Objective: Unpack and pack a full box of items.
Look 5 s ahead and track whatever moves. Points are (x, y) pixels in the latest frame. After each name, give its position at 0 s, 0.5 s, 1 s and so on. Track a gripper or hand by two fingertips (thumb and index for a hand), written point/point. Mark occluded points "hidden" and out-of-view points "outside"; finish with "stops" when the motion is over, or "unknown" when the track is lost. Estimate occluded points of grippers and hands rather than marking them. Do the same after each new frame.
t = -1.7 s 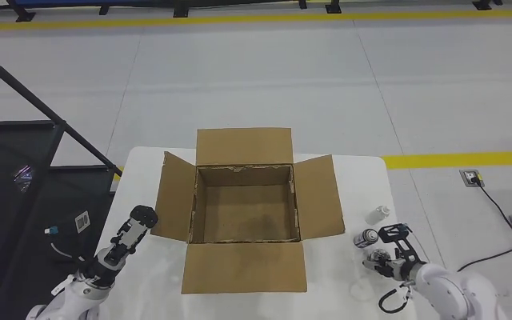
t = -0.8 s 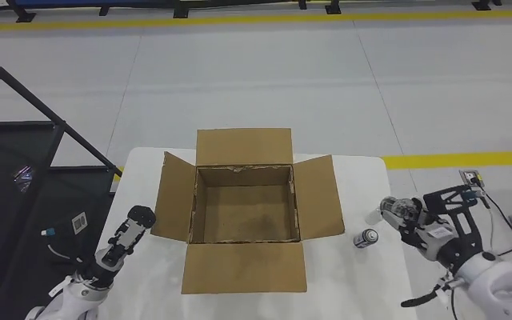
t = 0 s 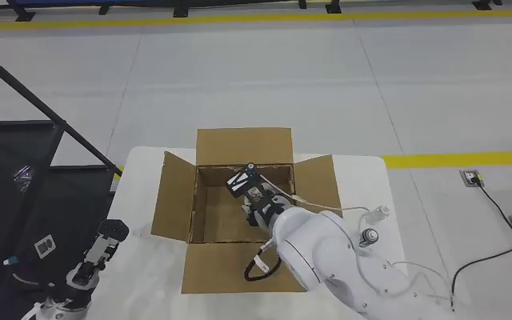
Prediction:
patterned cylindrical container: (255, 201) (250, 203) (245, 206) (242, 207) hidden hidden (243, 208) stops
dark spray can: (366, 238) (366, 238) (366, 238) (366, 238) (366, 238) (366, 238) (366, 238) (366, 238) (365, 237) (371, 218) (316, 189)
robot's right gripper: (246, 205)/(264, 192) (242, 204)/(259, 191) (231, 206)/(244, 195) (226, 217)/(253, 197) (206, 201)/(242, 175) (248, 201)/(300, 183) (351, 248)/(411, 260) (345, 240)/(393, 249) (354, 236)/(377, 241) (367, 225)/(379, 227) (314, 179)/(328, 175)

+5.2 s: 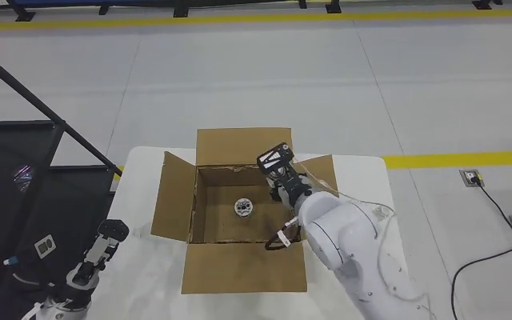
dark spray can: (277, 177) (260, 191) (261, 195) (263, 196) (263, 196) (263, 196) (263, 196) (263, 196) (263, 196) hidden hidden
translucent white bottle: (378, 214) (378, 214) (378, 214) (378, 214) (378, 214) (378, 214) (375, 214) (384, 184) (287, 186) (258, 208) (259, 210)
robot's right gripper: (271, 178)/(282, 171) (255, 196)/(264, 191) (252, 203)/(273, 190) (250, 192)/(293, 171) (355, 210)/(413, 216) (357, 212)/(404, 220) (374, 208)/(384, 210) (384, 182)/(395, 183) (286, 186)/(294, 181) (254, 211)/(260, 205) (249, 220)/(267, 204)

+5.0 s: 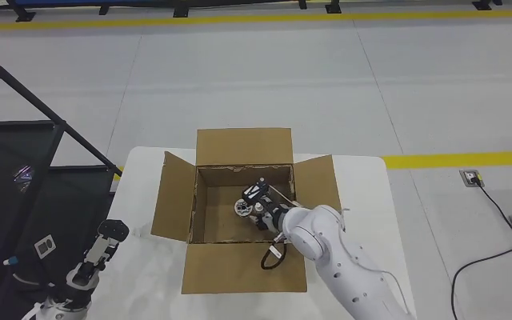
robot's left gripper: (119, 221)/(102, 240) (119, 214)/(119, 227) (162, 213)/(177, 229) (201, 220)/(223, 237) (208, 219)/(232, 232) (205, 218)/(228, 230) (188, 213)/(207, 228) (166, 262)/(171, 279) (195, 289)/(196, 310) (203, 282)/(201, 308) (200, 261)/(193, 287)
robot's right gripper: (249, 220)/(267, 204) (241, 217)/(278, 183) (254, 209)/(293, 175) (332, 192)/(351, 179) (314, 204)/(314, 183) (260, 218)/(268, 196) (242, 219)/(259, 200) (242, 199)/(261, 177) (274, 152)/(298, 148) (272, 147)/(292, 149) (282, 154)/(287, 149)

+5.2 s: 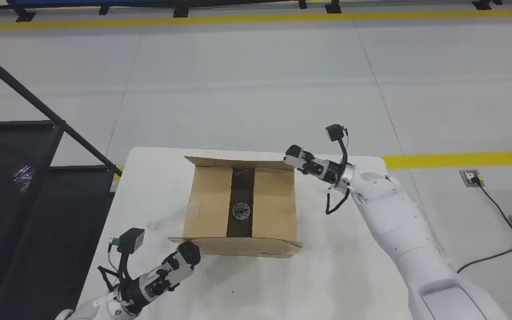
clear tape strip: (164, 220) (164, 220) (164, 220) (164, 220) (164, 220) (164, 220) (164, 220) (158, 218) (142, 213) (126, 207) (139, 199)
robot's left gripper: (197, 246)/(190, 270) (206, 228)/(215, 249) (210, 223)/(225, 241) (215, 219)/(232, 233) (216, 216)/(233, 229) (159, 215)/(162, 219) (155, 225)/(150, 217) (169, 235)/(150, 216) (178, 216)/(158, 196) (152, 200)/(123, 190) (151, 190)/(127, 184)
robot's right gripper: (285, 159)/(288, 152) (286, 166)/(285, 156) (280, 187)/(276, 180) (272, 185)/(268, 191) (264, 204)/(264, 209) stops

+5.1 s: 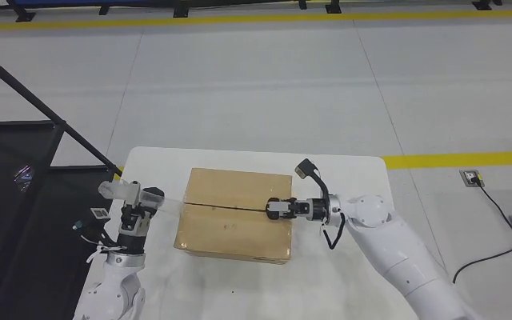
clear tape strip: (142, 198) (158, 199) (176, 200) (192, 198) (207, 201) (215, 206) stops
robot's left gripper: (155, 189)/(133, 183) (168, 187)/(151, 184) (190, 186)/(181, 182) (204, 181)/(199, 175) (221, 181)/(222, 173) (237, 185)/(243, 178) (216, 177)/(210, 177) (152, 211)/(134, 214) (164, 209)/(146, 209) (170, 209)/(154, 209) (179, 207)/(165, 207)
robot's right gripper: (269, 206)/(267, 208) (282, 215)/(275, 209) (289, 220)/(281, 213) (289, 223)/(281, 216) (291, 223)/(283, 216) (301, 227)/(290, 218) (286, 251)/(281, 224) (259, 273)/(263, 231) (208, 269)/(231, 222) (200, 246)/(232, 207) (211, 233)/(243, 202)

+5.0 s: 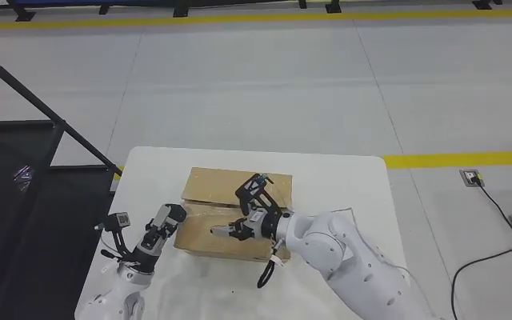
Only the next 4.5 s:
robot's left gripper: (179, 207)/(165, 207) (215, 216)/(211, 216) (234, 213)/(232, 201) (243, 207)/(244, 194) (251, 199)/(250, 185) (151, 193)/(129, 192) (145, 213)/(121, 207) (162, 216)/(142, 209) (173, 220)/(155, 213) (178, 220)/(158, 214)
robot's right gripper: (211, 233)/(243, 202) (231, 232)/(259, 199) (260, 240)/(279, 208) (268, 241)/(284, 209) (262, 243)/(273, 209) (260, 222)/(265, 203) (225, 210)/(240, 206) (214, 202)/(232, 206) (199, 199)/(219, 205) (183, 208)/(204, 206)

